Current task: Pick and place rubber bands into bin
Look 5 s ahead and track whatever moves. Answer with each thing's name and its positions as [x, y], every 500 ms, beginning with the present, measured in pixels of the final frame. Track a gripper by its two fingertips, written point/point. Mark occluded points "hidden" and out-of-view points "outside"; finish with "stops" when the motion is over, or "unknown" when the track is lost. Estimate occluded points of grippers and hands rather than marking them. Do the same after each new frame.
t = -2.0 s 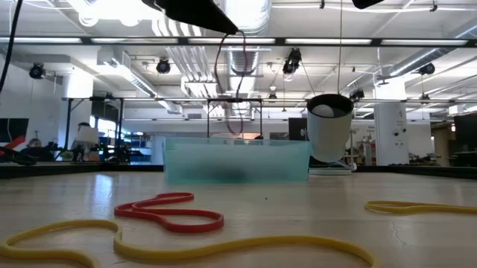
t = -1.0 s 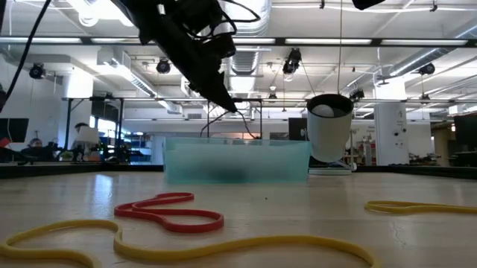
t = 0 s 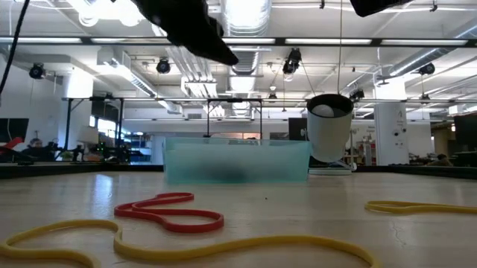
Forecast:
yellow rubber band: [426, 207] [426, 207] [426, 207] [426, 207] [426, 207] [427, 207] [428, 207] [430, 207] [401, 176] [352, 124] [303, 73]
robot's left gripper: [237, 66]/[234, 64] [181, 67]/[166, 64] [139, 83]/[119, 79] [131, 86]/[110, 81] [130, 87]/[109, 82] [127, 89]/[106, 84] [124, 94]/[103, 89] stops
robot's right gripper: [384, 1]/[371, 7] [372, 40]/[362, 44] [434, 158]/[419, 159] outside/[461, 192] outside outside outside outside outside [374, 120]/[374, 120] [313, 51]/[313, 51]

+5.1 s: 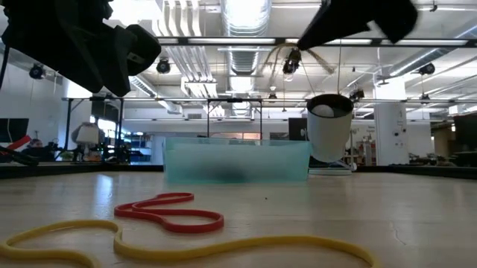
red rubber band: [169, 212] [169, 212] [169, 212] [169, 212] [169, 212] [169, 212] [169, 212] [169, 212] [169, 212] [172, 212] [176, 193]
robot's left gripper: [124, 94]/[103, 90] [124, 94]/[103, 90] [120, 102]/[99, 98] [120, 102]/[99, 98] [126, 99]/[103, 96] [142, 140]/[111, 141] [167, 190]/[135, 198] [153, 210]/[123, 217] [151, 247]/[124, 255] [130, 258]/[129, 259] [169, 219]/[169, 219]
robot's right gripper: [304, 47]/[304, 47] [275, 79]/[275, 79] [257, 106]/[257, 106] [254, 126]/[256, 124] [258, 117]/[260, 113] [298, 60]/[290, 61] outside outside outside outside outside

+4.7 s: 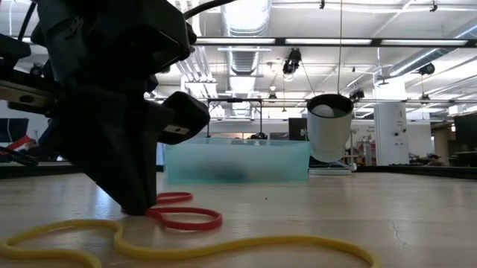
red rubber band: [174, 211] [177, 181] [181, 151] [190, 115] [201, 75] [214, 102] [216, 125] hidden hidden hidden hidden
robot's left gripper: [140, 253]/[139, 253] [180, 196]/[180, 196] [196, 141]/[195, 141] [205, 59]/[205, 59] [206, 38]/[206, 38] [217, 84]/[217, 84] [218, 113]/[218, 113] [216, 116]/[216, 119] [181, 99]/[172, 99] [83, 55]/[50, 51] [63, 57]/[23, 52]
robot's right gripper: outside outside outside outside outside outside outside outside outside [397, 20]/[371, 33] [407, 94]/[353, 103]

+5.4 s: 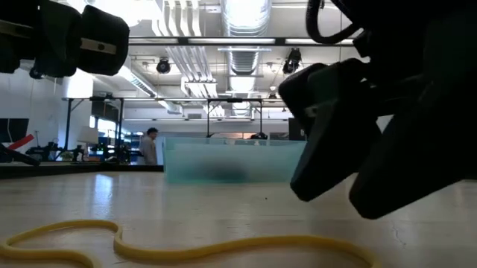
yellow rubber band: [183, 248] [181, 248] [187, 249] [230, 213] [285, 117] [251, 96] [238, 110] [238, 119] hidden hidden hidden
robot's left gripper: [60, 68]/[21, 64] [67, 43]/[27, 35] [65, 48]/[25, 41] [65, 48]/[26, 41] [65, 49]/[26, 42] [65, 50]/[25, 43] [63, 52]/[24, 45] [65, 52]/[25, 46] [72, 21]/[33, 10] [150, 11]/[136, 8] outside
robot's right gripper: [360, 200]/[310, 190] outside/[318, 261] outside [336, 169]/[336, 169] [285, 18]/[285, 18] [239, 43]/[239, 43] [234, 76]/[234, 76] [237, 85]/[237, 85] [236, 92]/[237, 92] [242, 96]/[243, 96] [279, 38]/[275, 41]

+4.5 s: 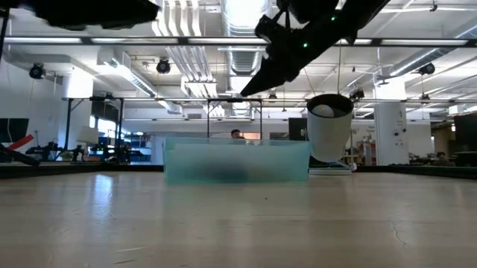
robot's left gripper: [150, 11]/[136, 8] outside [169, 29]/[164, 28] [128, 47]/[123, 47] [120, 60]/[113, 59] [111, 65]/[101, 64] [119, 66]/[111, 64] [119, 86]/[111, 86] [116, 74]/[109, 73] [117, 77]/[110, 76] [124, 75]/[119, 72]
robot's right gripper: [242, 96]/[243, 96] [279, 38]/[275, 41] [352, 30]/[343, 34] [384, 43]/[374, 46] [387, 55]/[376, 59] [390, 52]/[379, 55] [378, 56]/[371, 59] [379, 69]/[371, 71] [389, 54]/[382, 56] [388, 59]/[381, 61] [376, 64]/[372, 67]

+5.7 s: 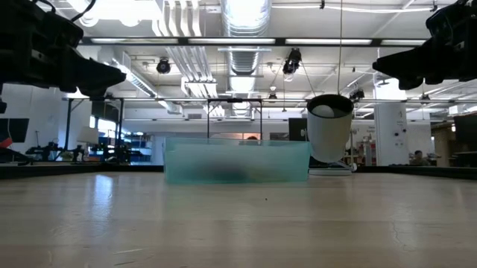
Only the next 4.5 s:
robot's left gripper: [125, 88]/[120, 86] [125, 90]/[120, 88] [125, 90]/[120, 88] [126, 88]/[120, 91] [129, 62]/[125, 63] [128, 69]/[124, 65] [129, 76]/[125, 72] stops

